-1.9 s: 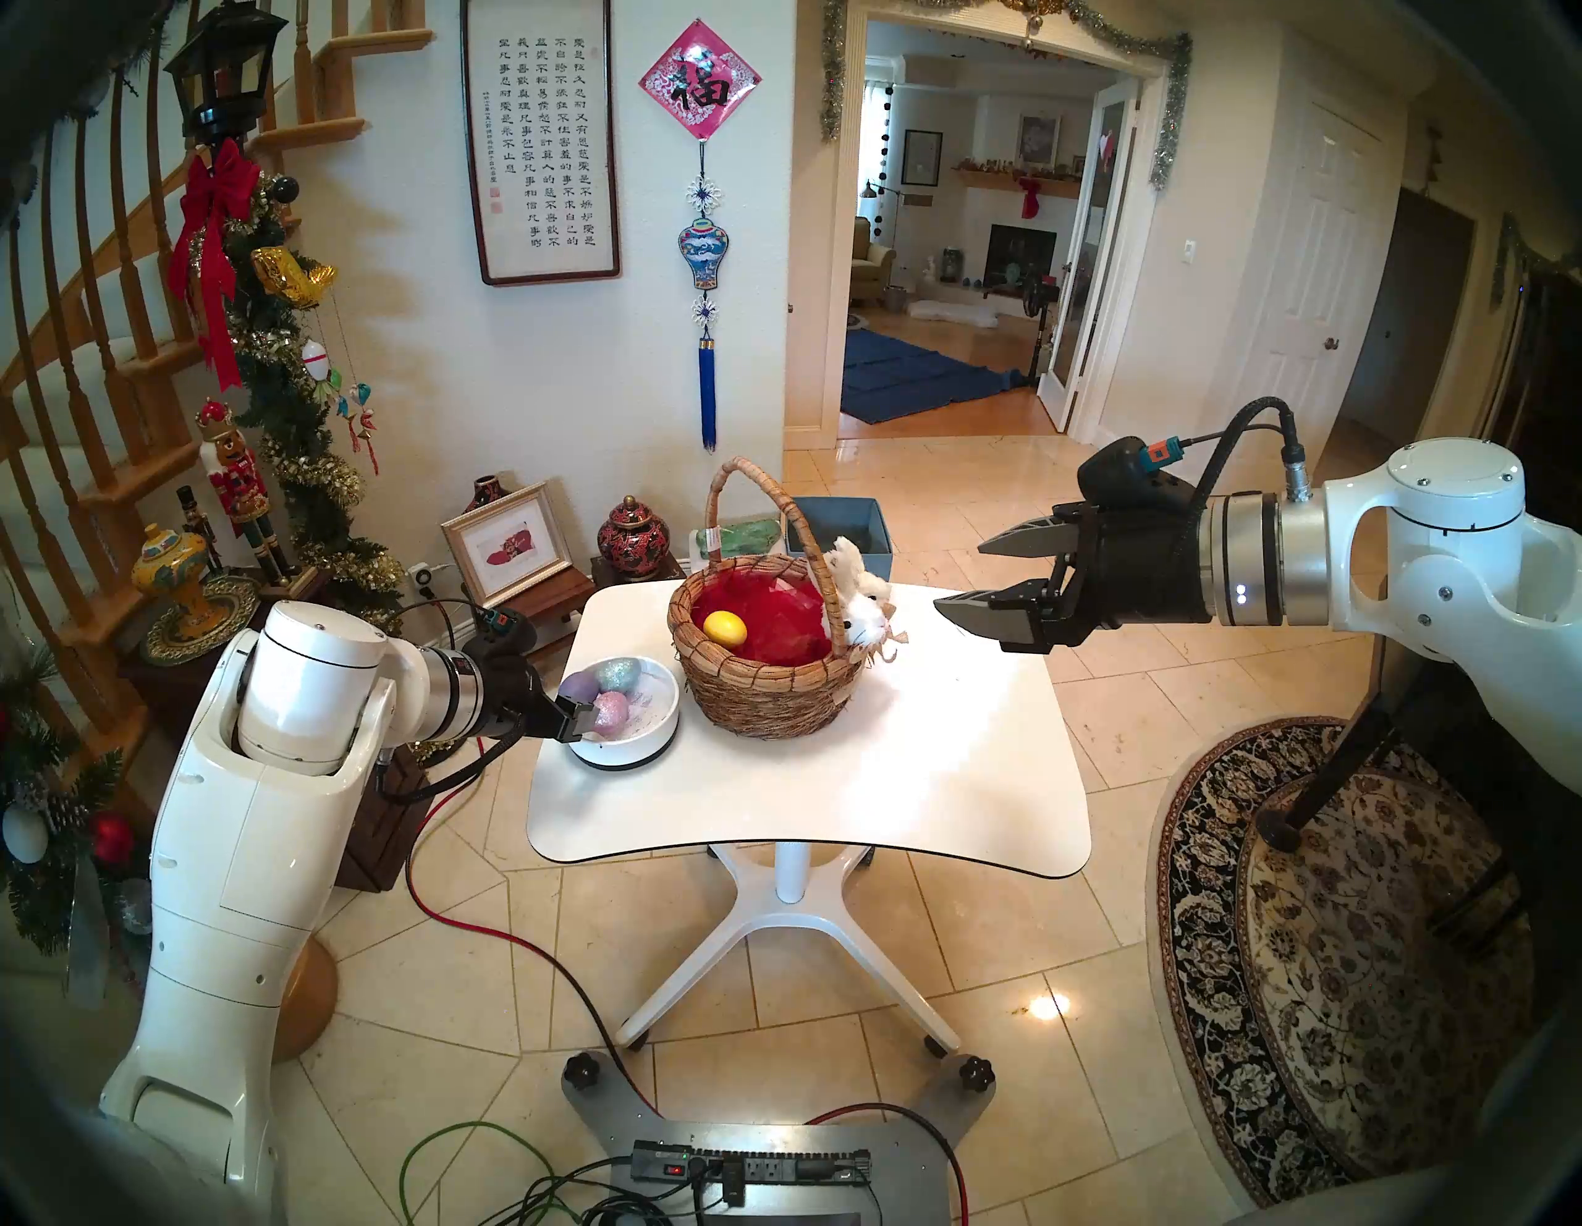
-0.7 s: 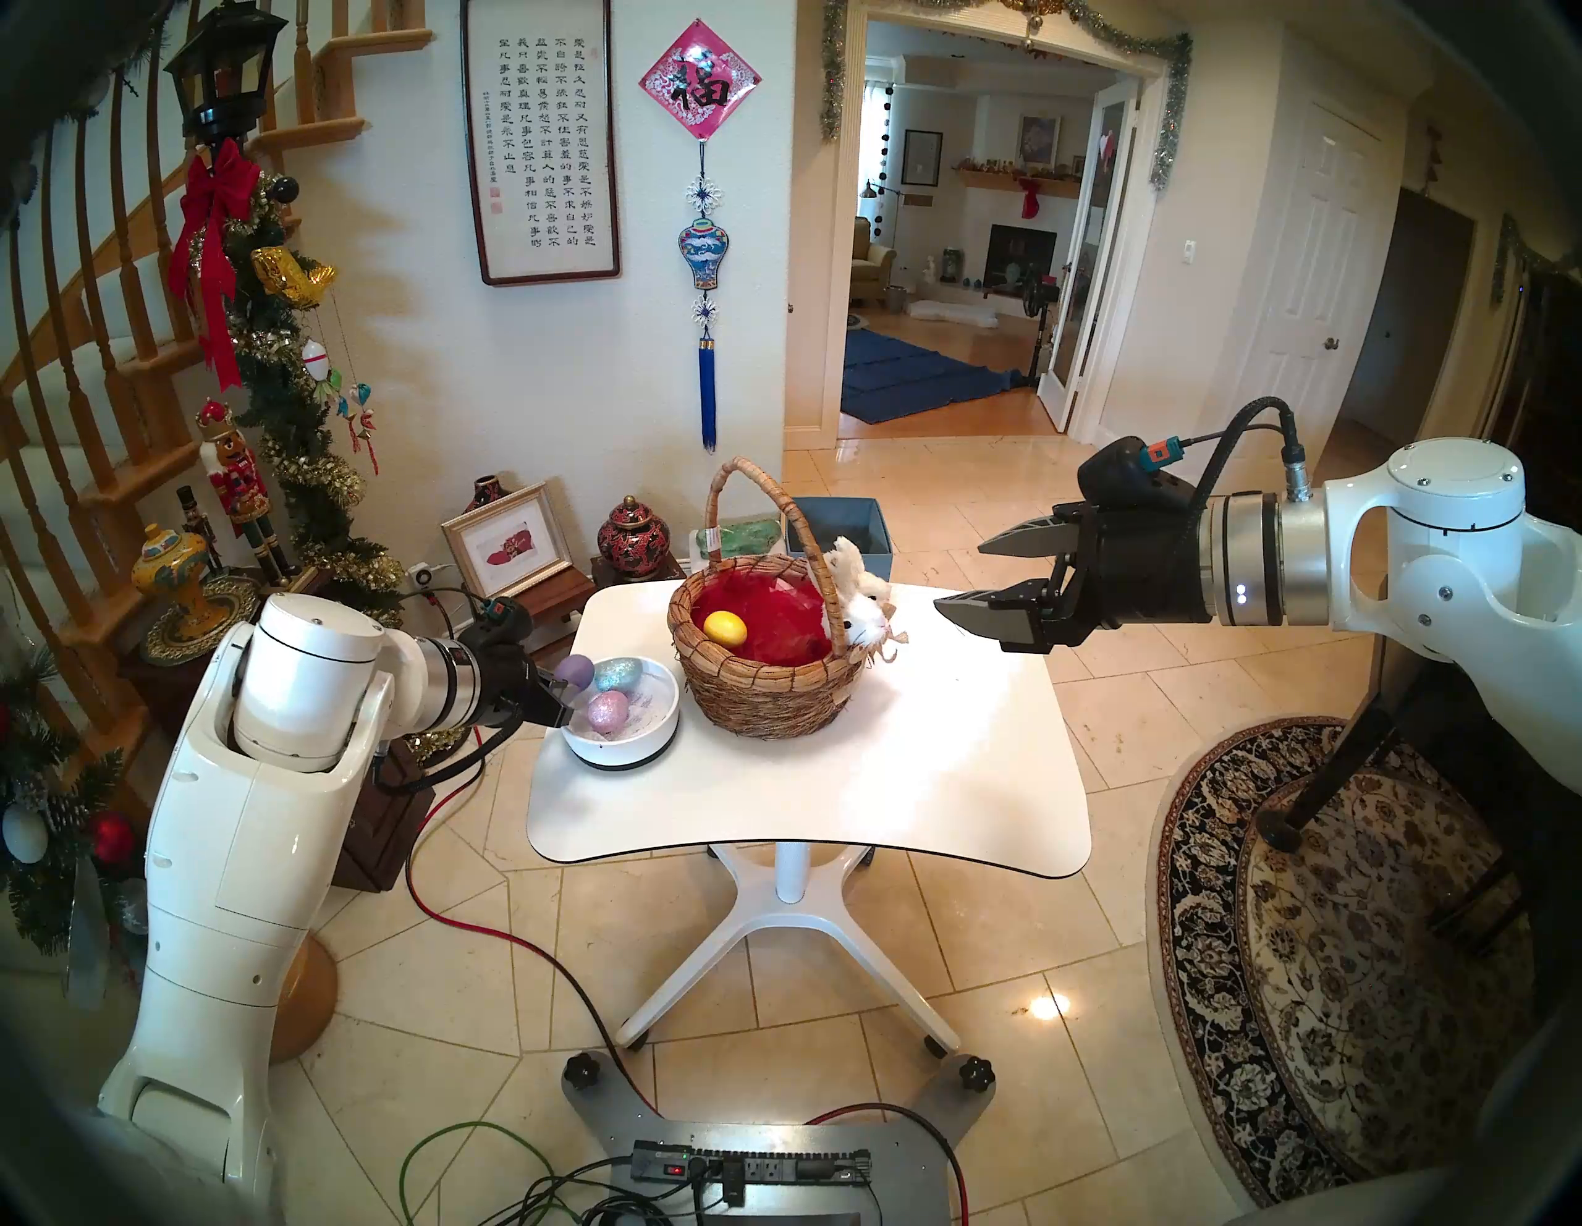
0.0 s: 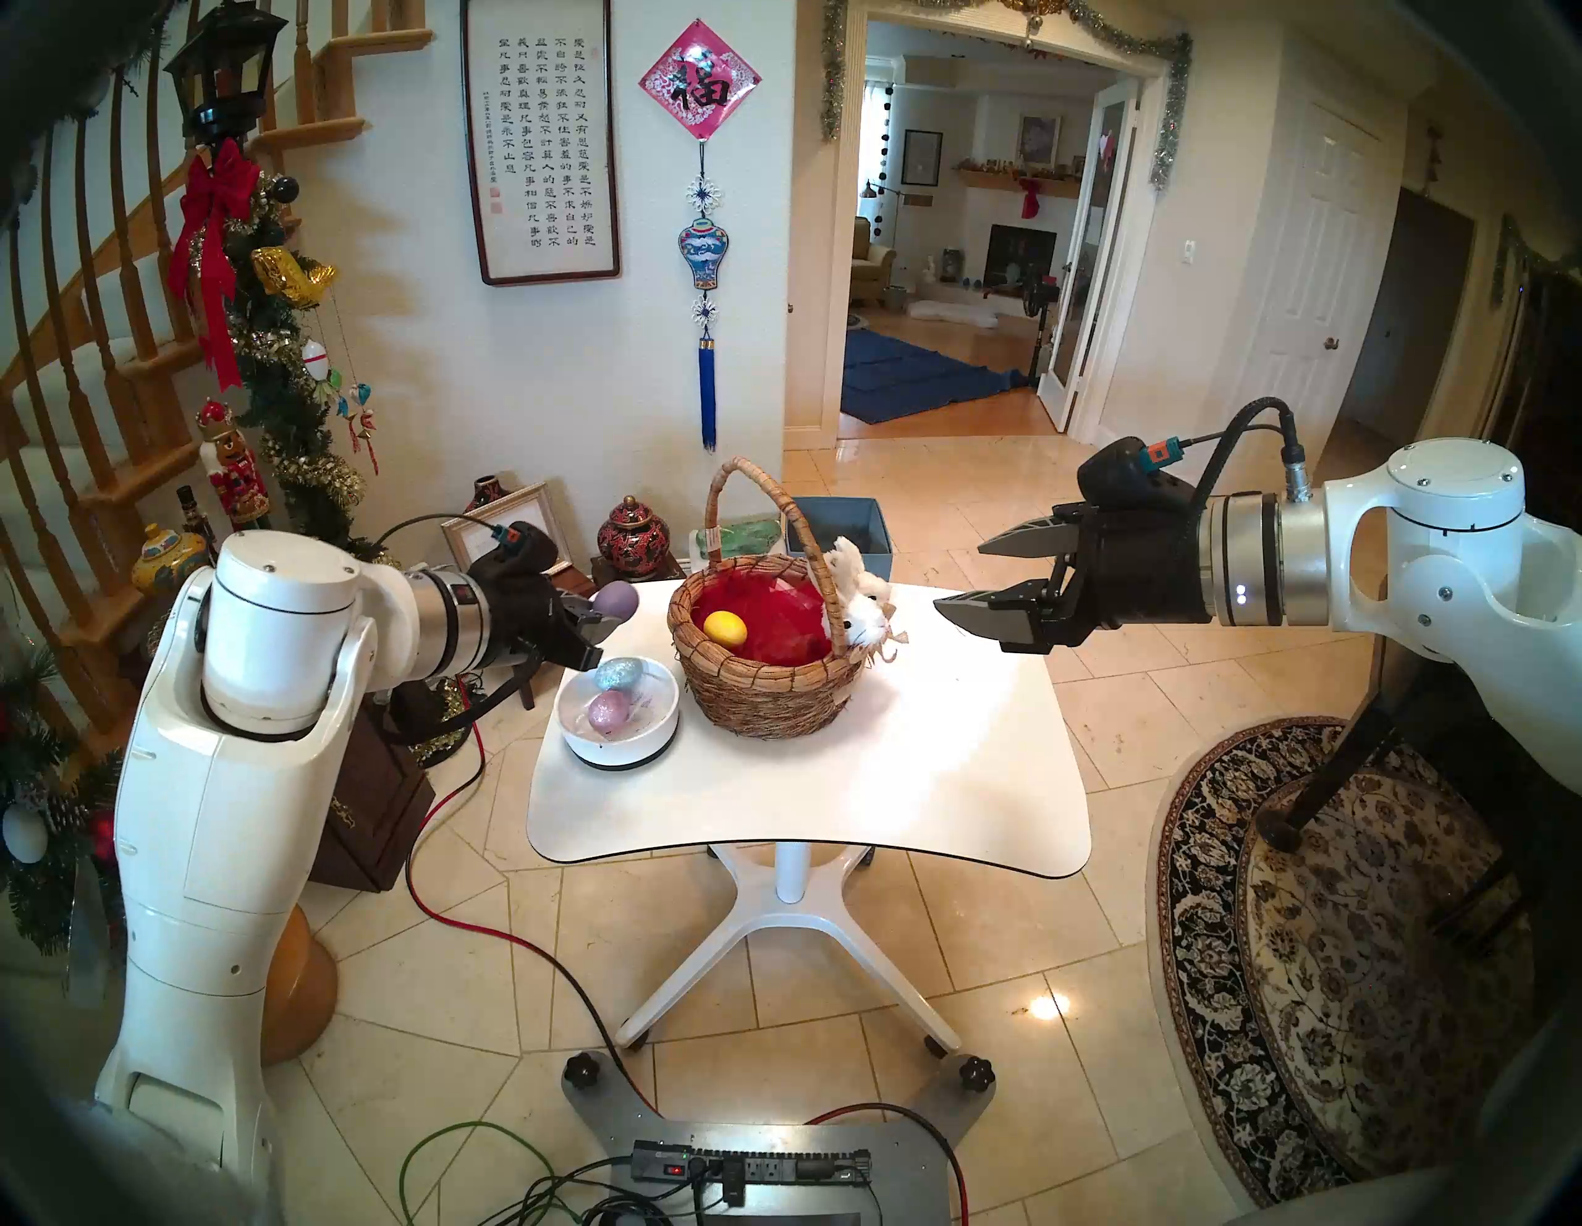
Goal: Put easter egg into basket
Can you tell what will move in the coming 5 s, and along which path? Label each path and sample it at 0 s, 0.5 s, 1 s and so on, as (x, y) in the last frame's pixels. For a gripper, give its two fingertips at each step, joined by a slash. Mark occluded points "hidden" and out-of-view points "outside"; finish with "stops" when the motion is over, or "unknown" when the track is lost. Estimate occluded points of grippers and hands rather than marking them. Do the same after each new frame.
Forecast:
purple egg: (616, 601) (709, 566) (769, 598) (769, 618) stops
robot's left gripper: (567, 602)/(589, 617) (662, 567)/(685, 585) (724, 596)/(745, 613) (719, 596)/(743, 617) (661, 550)/(716, 596) (570, 582)/(625, 625) (557, 635)/(606, 679) stops

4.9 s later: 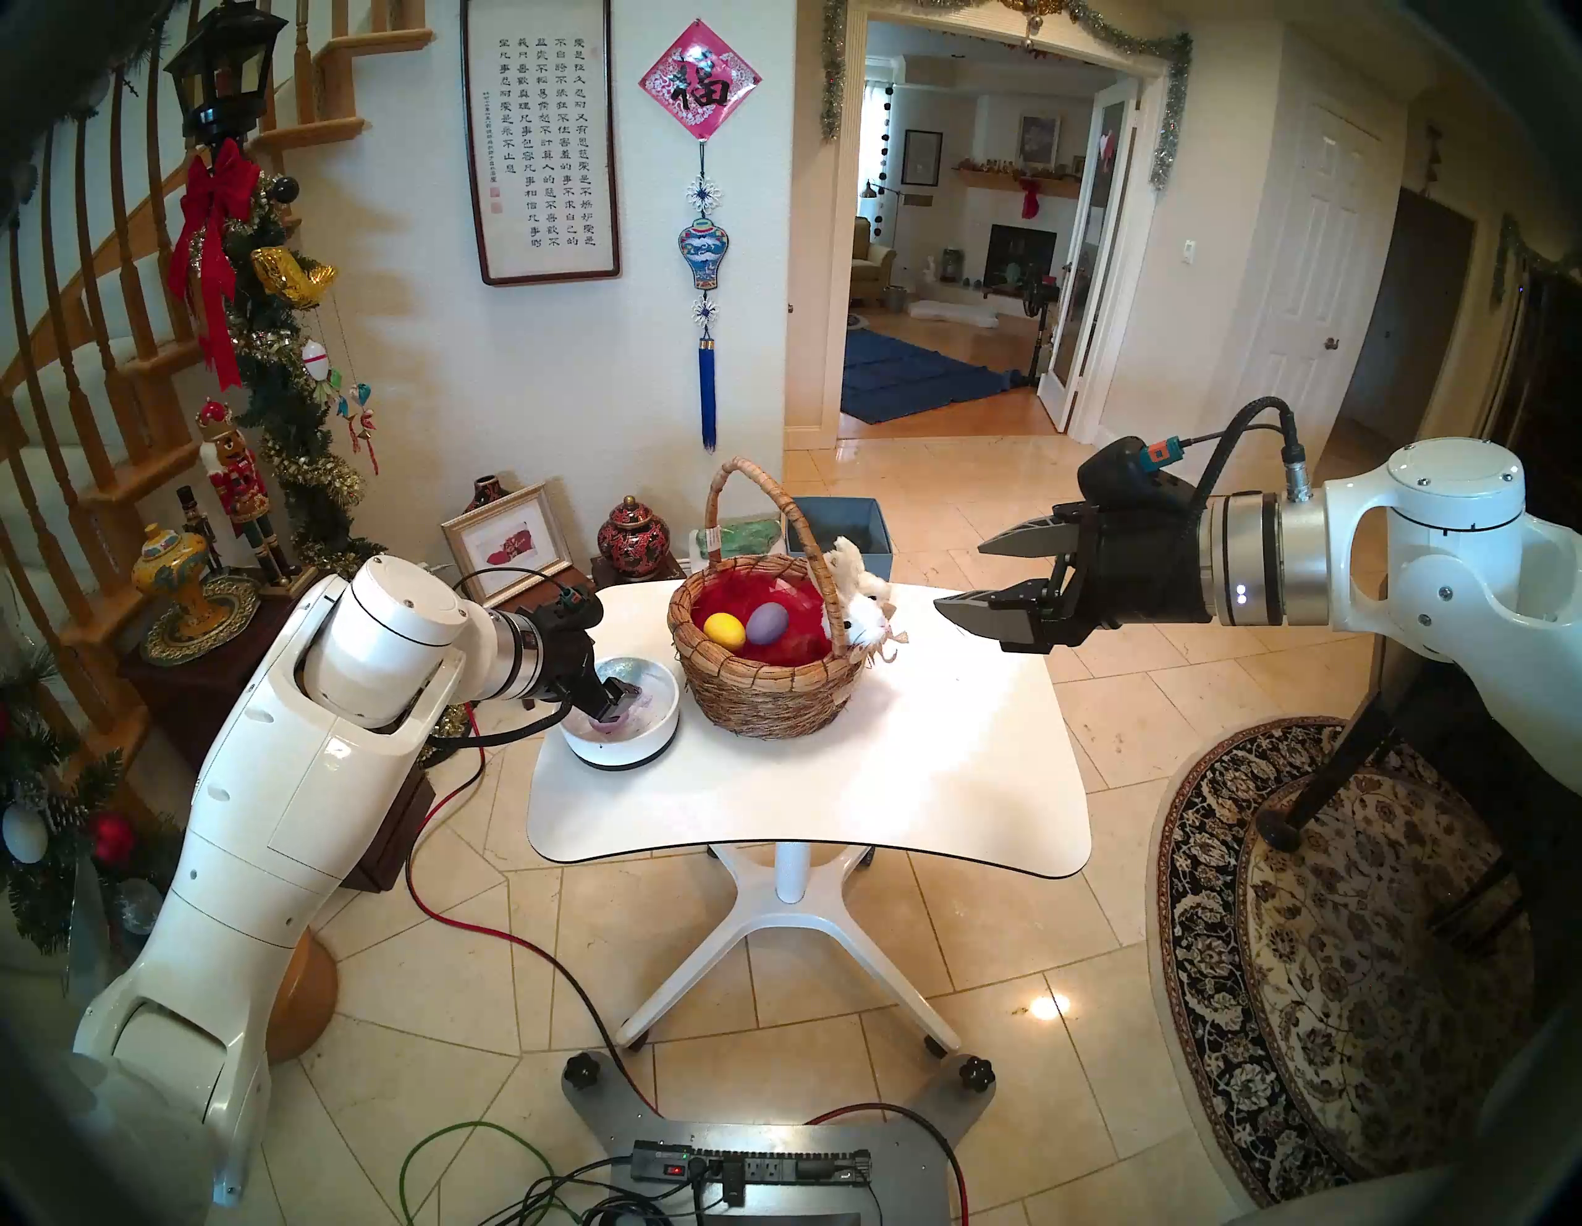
light blue egg: (618, 675) (618, 675) (618, 675) (618, 675) (620, 677) (620, 667) (624, 629) (679, 612) (747, 601) stops
robot's left gripper: (569, 636)/(614, 684) (568, 639)/(613, 688) (570, 645)/(612, 694) (573, 654)/(608, 694) (576, 658)/(607, 694) (578, 651)/(598, 674) (574, 615)/(596, 637) (616, 566)/(640, 591) (701, 586)/(723, 612) (698, 564)/(734, 602) (678, 545)/(719, 584)

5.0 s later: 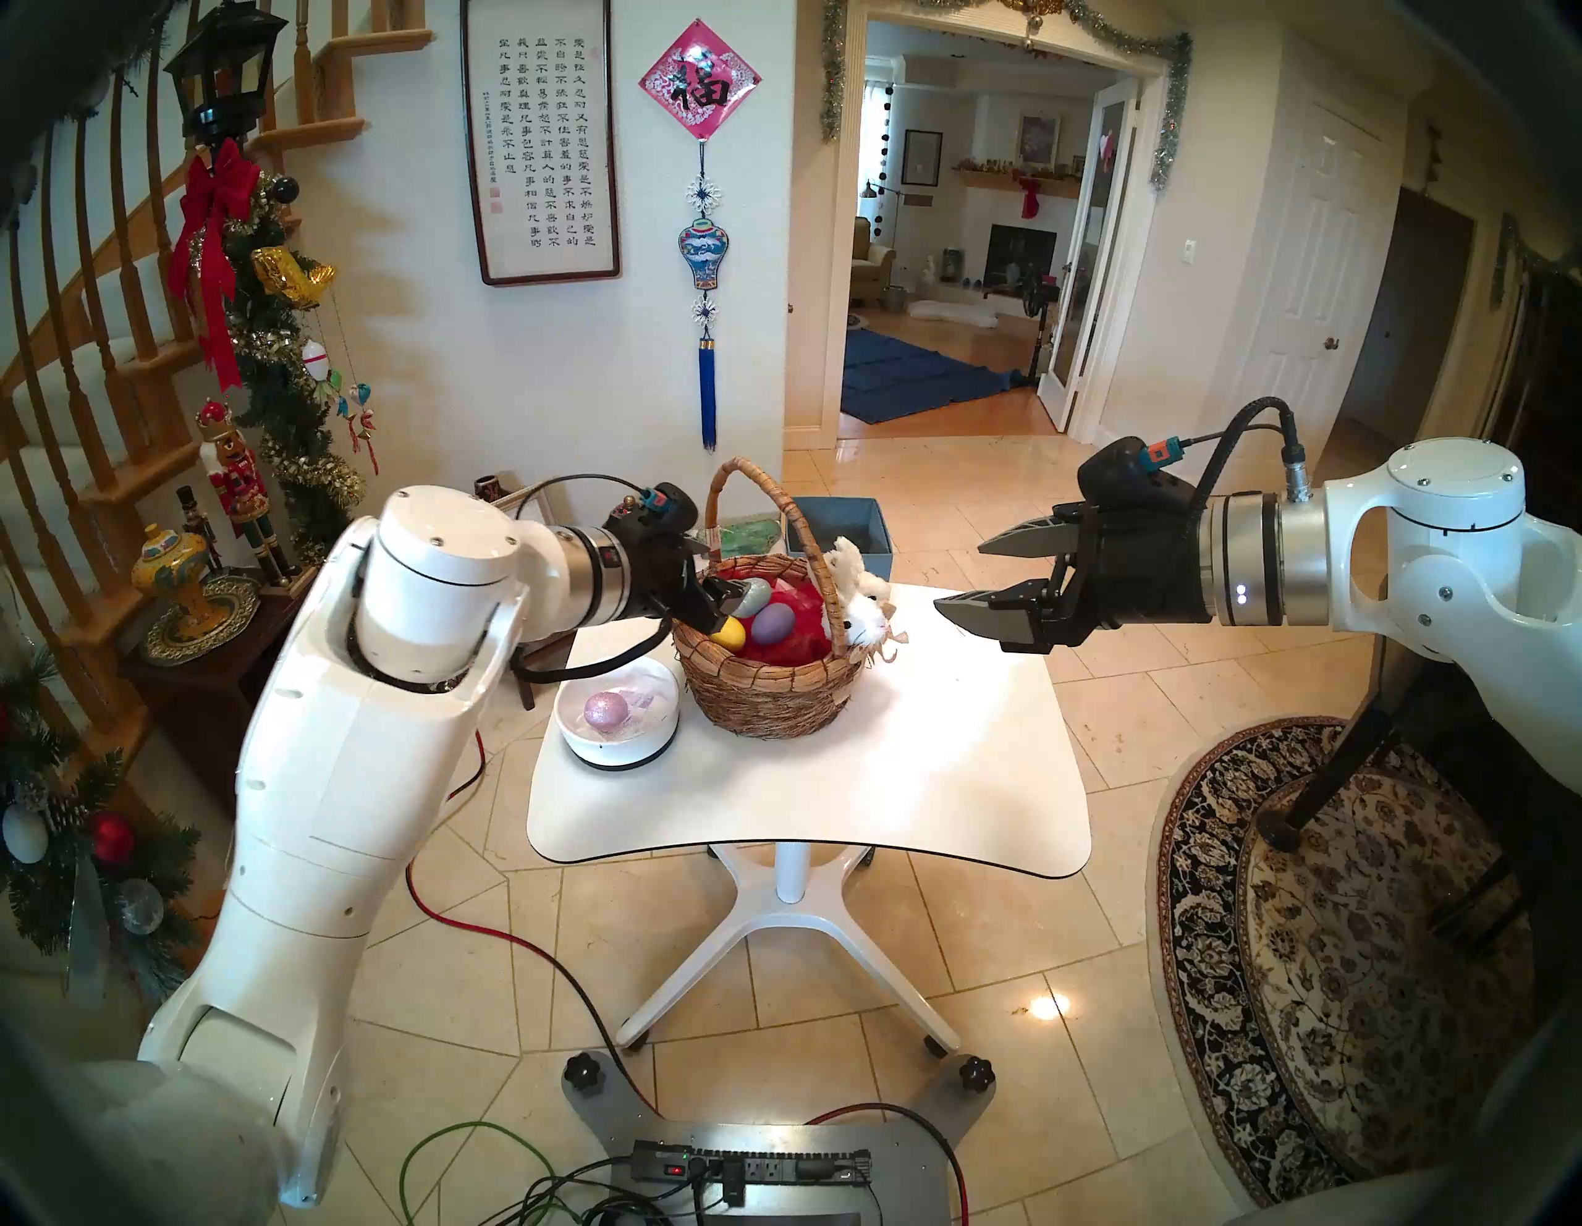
robot's left gripper: (678, 545)/(719, 584) (586, 583)/(633, 623) (526, 633)/(577, 677) (550, 683)/(598, 725) (550, 685)/(600, 721) (543, 686)/(594, 717) (544, 685)/(591, 714) (543, 691)/(590, 720) (543, 704)/(590, 731) (548, 702)/(595, 729) (554, 697)/(603, 724)

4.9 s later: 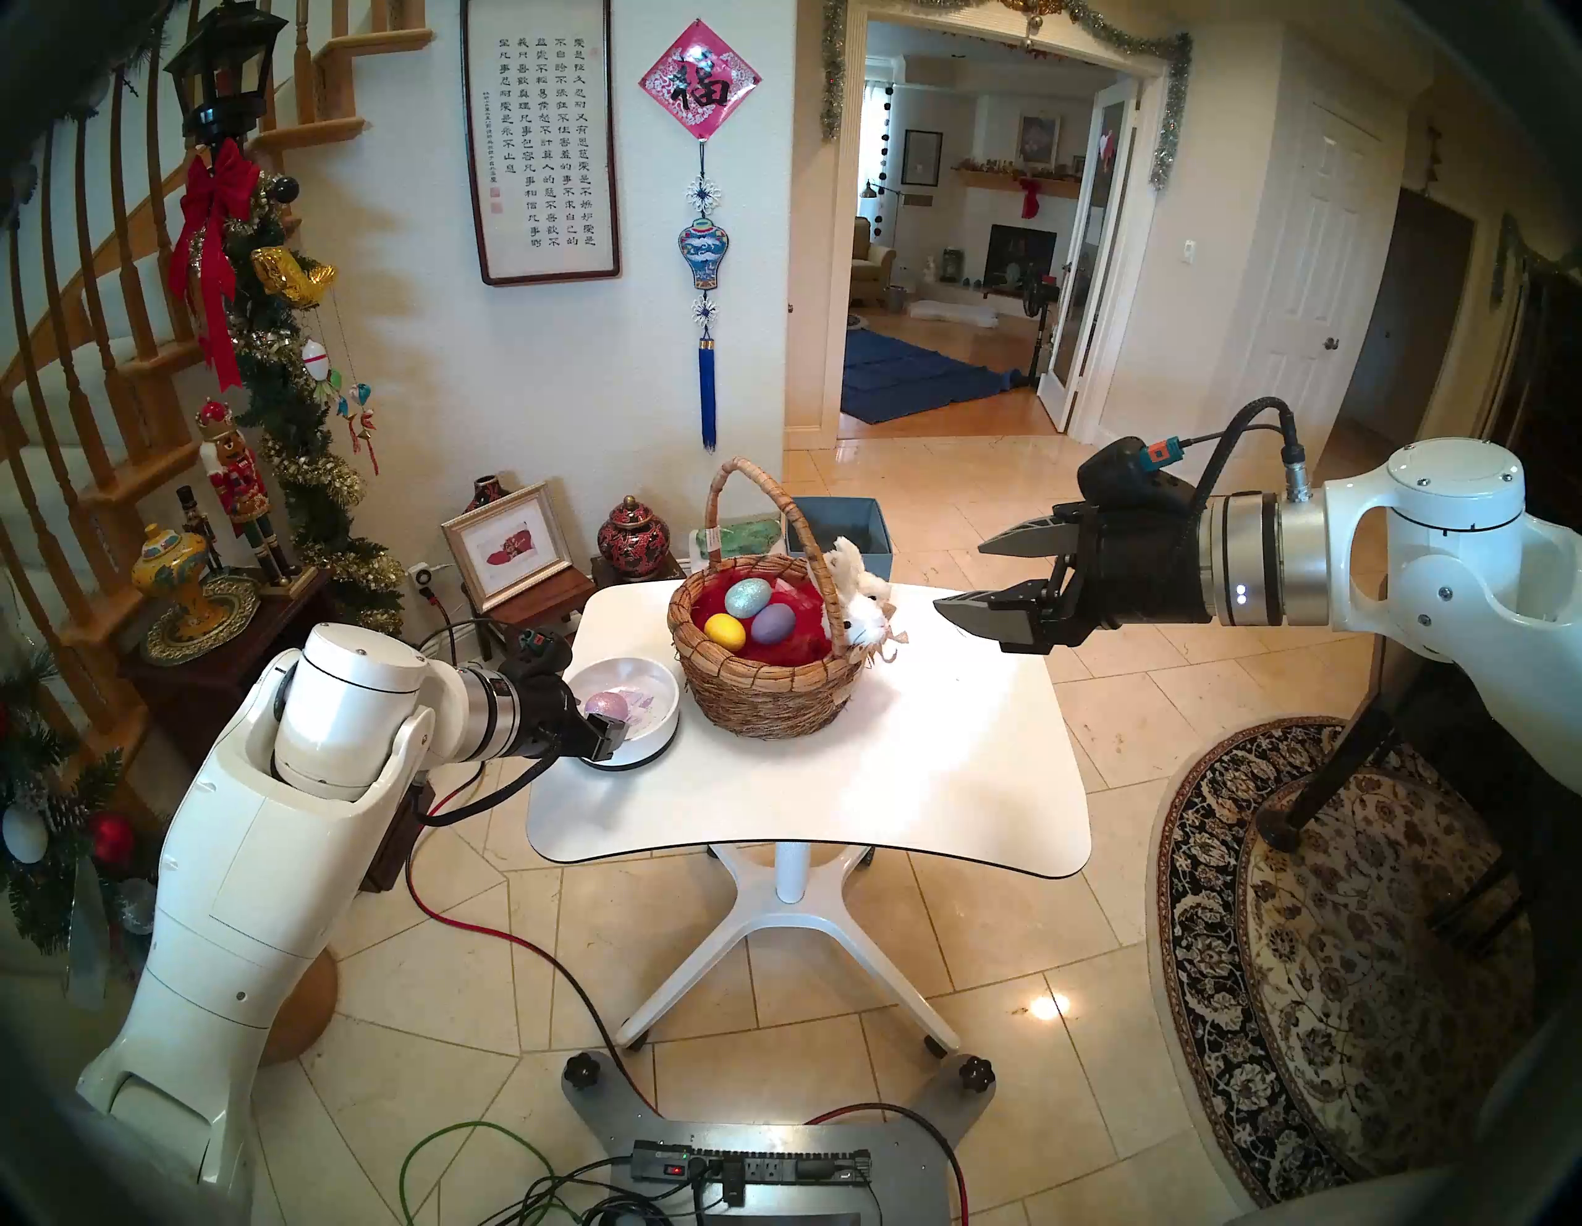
pink egg: (606, 709) (611, 709) (612, 692) (618, 641) (677, 605) (724, 596) (737, 617) (747, 633) stops
robot's left gripper: (552, 698)/(601, 725) (559, 699)/(607, 725) (570, 697)/(595, 711) (569, 640)/(594, 653) (625, 591)/(651, 606) (688, 596)/(713, 611) (703, 621)/(727, 636) (697, 624)/(724, 639) (675, 606)/(733, 638) (640, 589)/(699, 622) (584, 623)/(639, 659)

